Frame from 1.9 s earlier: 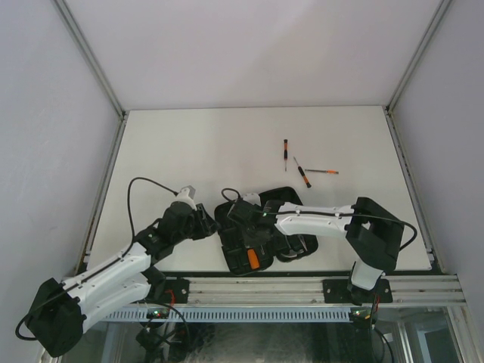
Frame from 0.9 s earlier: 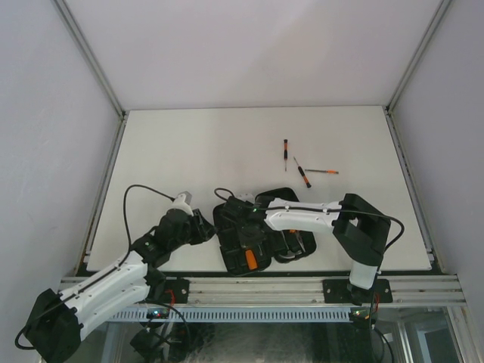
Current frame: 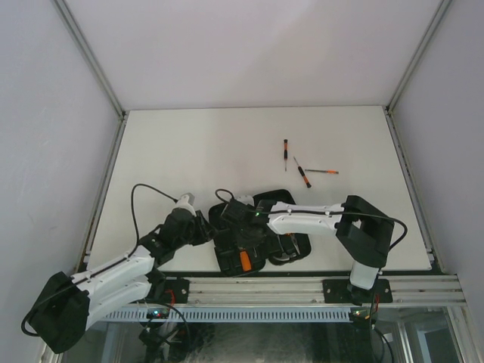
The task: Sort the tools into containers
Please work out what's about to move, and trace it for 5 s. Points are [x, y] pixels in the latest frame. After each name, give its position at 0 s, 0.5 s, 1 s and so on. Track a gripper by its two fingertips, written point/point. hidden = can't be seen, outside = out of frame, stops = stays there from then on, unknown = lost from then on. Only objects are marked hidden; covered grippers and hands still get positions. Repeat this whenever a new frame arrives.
robot's left gripper: [213, 233]/[217, 232] [214, 231]/[217, 230] [214, 230]/[215, 230] [215, 230]/[215, 230] [215, 230]/[215, 230] [215, 230]/[215, 230] [214, 231]/[214, 231] [214, 232]/[214, 232] [214, 231]/[214, 231] [209, 230]/[212, 229] [189, 220]/[207, 216]
robot's right gripper: [246, 250]/[246, 250] [242, 241]/[247, 239] [244, 230]/[246, 230] [241, 240]/[243, 240] [241, 243]/[242, 242] [242, 243]/[242, 243] [243, 246]/[243, 246] [243, 247]/[243, 247] [243, 246]/[244, 246] [238, 231]/[242, 230] [258, 222]/[267, 219]

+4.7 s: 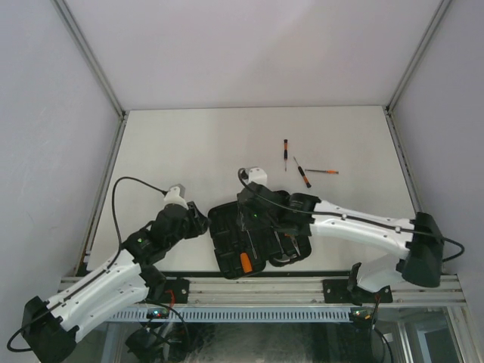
open black tool case with fitted tools: [259, 234] [259, 234] [259, 234] [259, 234] [259, 234] [259, 234] [261, 230] [264, 222] stops
robot's left gripper: [201, 222]/[209, 220] [184, 214]/[207, 209] [174, 208]/[200, 204] [169, 204]/[194, 198] [166, 206]/[192, 199] [165, 205]/[190, 197] [166, 204]/[191, 198] [168, 203]/[193, 197] stops
robot's right gripper: [239, 221]/[245, 219] [278, 213]/[288, 211] [305, 195]/[317, 198] [275, 210]/[287, 208] [251, 219]/[262, 215] [254, 226]/[265, 222] [256, 220]/[263, 219] [262, 209]/[269, 208] [265, 185]/[275, 184] [304, 160]/[314, 162] [302, 160]/[312, 161]

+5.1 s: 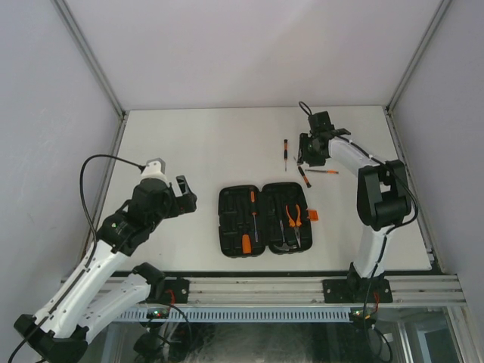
small black and orange screwdriver: [302, 173] [302, 173] [302, 173] [305, 167] [304, 163] [291, 174] [274, 190] [263, 196] [258, 193] [253, 189] [245, 188]
robot's left gripper: [169, 201]/[194, 196] [168, 201]/[194, 196] [168, 201]/[193, 196] [168, 201]/[193, 195] [167, 201]/[193, 195] [171, 199]/[196, 194] [180, 201]/[203, 195] [198, 195]/[220, 193] [232, 202]/[249, 208] [246, 206]/[248, 207] [244, 207]/[244, 207]
robot's right gripper: [301, 163]/[310, 164] [300, 171]/[309, 172] [300, 170]/[306, 170] [301, 171]/[303, 171] [307, 153]/[309, 153] [289, 171]/[290, 171] [267, 192]/[269, 192] [262, 192]/[263, 192] [255, 186]/[256, 186] [252, 187]/[253, 187] [250, 189]/[253, 189]

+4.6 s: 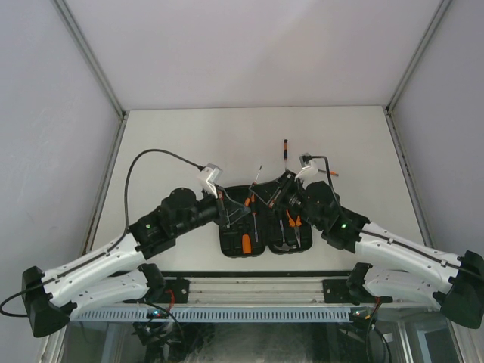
small black and orange screwdriver: [252, 189] [243, 187] [234, 186] [226, 184] [232, 191] [239, 198] [245, 206] [250, 220] [251, 225] [252, 229] [253, 224]
robot's left gripper: [248, 207]/[248, 207] [237, 204]/[237, 204] [223, 201]/[223, 201] [221, 202]/[221, 202] [220, 203]/[220, 203] [225, 209]/[225, 209] [233, 220]/[233, 220] [239, 230]/[239, 230] [241, 236]/[241, 236] [239, 230]/[243, 239] [224, 209]/[232, 217]
robot's right gripper: [252, 187]/[253, 188] [251, 189]/[257, 189] [277, 184]/[286, 180] [276, 191]/[284, 182] [269, 197]/[274, 183] [270, 212]/[270, 196] [276, 223]/[274, 209] [260, 229]/[256, 215] [257, 230]/[255, 222] [256, 228]/[256, 225] [264, 227]/[264, 225]

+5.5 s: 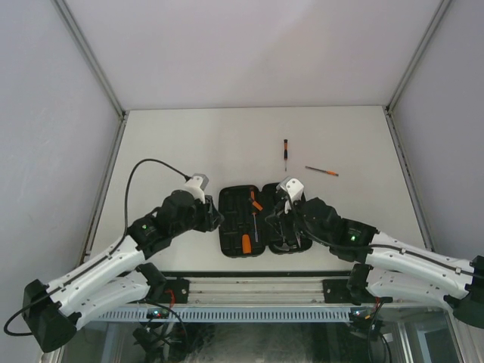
small black and orange screwdriver: [254, 202] [257, 201] [257, 201] [257, 201] [261, 200] [265, 199] [268, 202] [255, 212] [236, 212] stops
robot's left gripper: [216, 215]/[223, 216] [215, 230]/[223, 231] [220, 236]/[224, 236] [222, 234]/[222, 234] [218, 232]/[218, 232] [216, 233]/[216, 233] [232, 239]/[235, 238] [214, 223]/[217, 221] [206, 225]/[209, 224] stops
robot's right gripper: [267, 218]/[269, 216] [266, 217]/[268, 216] [265, 217]/[267, 216] [264, 217]/[266, 217] [266, 215]/[268, 214] [269, 215]/[271, 215] [274, 215]/[276, 216] [257, 220]/[259, 220] [234, 216]/[236, 217] stops

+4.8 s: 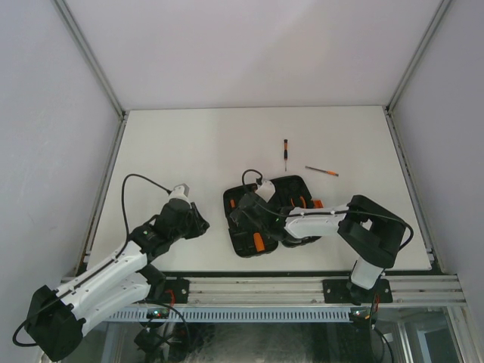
robot's right gripper: [234, 213]/[236, 214] [231, 211]/[235, 213] [235, 213]/[239, 214] [237, 208]/[242, 209] [234, 202]/[238, 202] [233, 209]/[236, 208] [233, 209]/[235, 209] [233, 208]/[234, 208] [231, 206]/[234, 206] [234, 210]/[236, 210] [234, 211]/[234, 211]

